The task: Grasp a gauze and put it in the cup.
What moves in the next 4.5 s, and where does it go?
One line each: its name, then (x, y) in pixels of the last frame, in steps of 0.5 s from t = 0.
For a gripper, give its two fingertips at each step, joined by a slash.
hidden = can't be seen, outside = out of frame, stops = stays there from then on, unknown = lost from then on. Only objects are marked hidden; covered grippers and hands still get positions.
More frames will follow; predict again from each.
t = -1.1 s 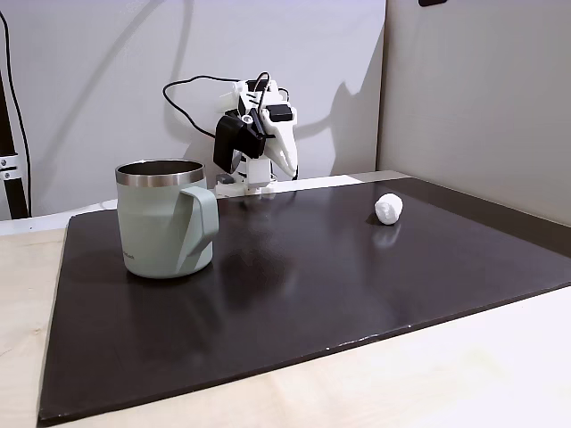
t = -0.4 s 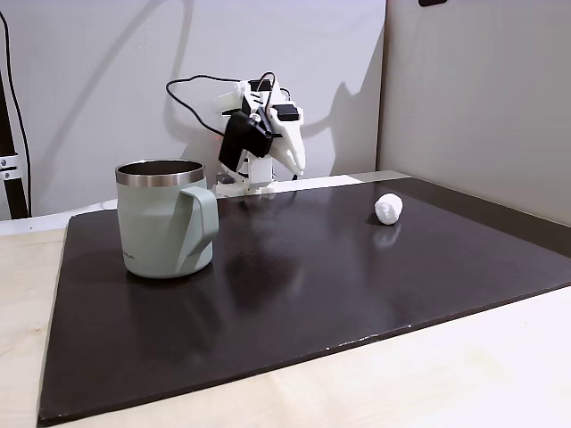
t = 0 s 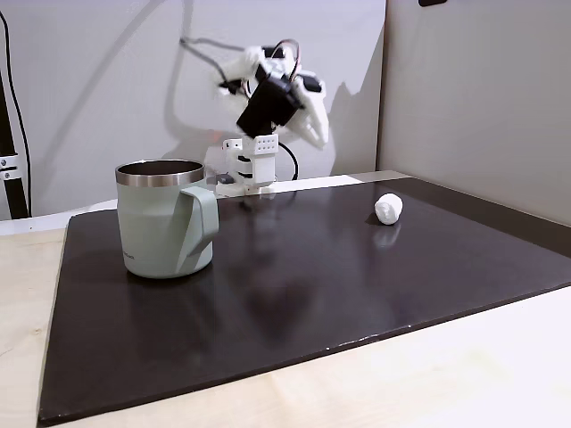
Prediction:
white gauze roll: (388, 209) (388, 209) (388, 209) (387, 201) (386, 193) (356, 135) (277, 102) (170, 95) (157, 122) hidden
white robot gripper: (325, 143)/(320, 148) (384, 144)/(350, 156) (404, 189)/(364, 193) (400, 192)/(369, 194) (397, 196)/(374, 195) (367, 139)/(347, 139) (286, 106)/(274, 108) (174, 97)/(176, 103) (161, 126)/(165, 132) (153, 113)/(161, 141)

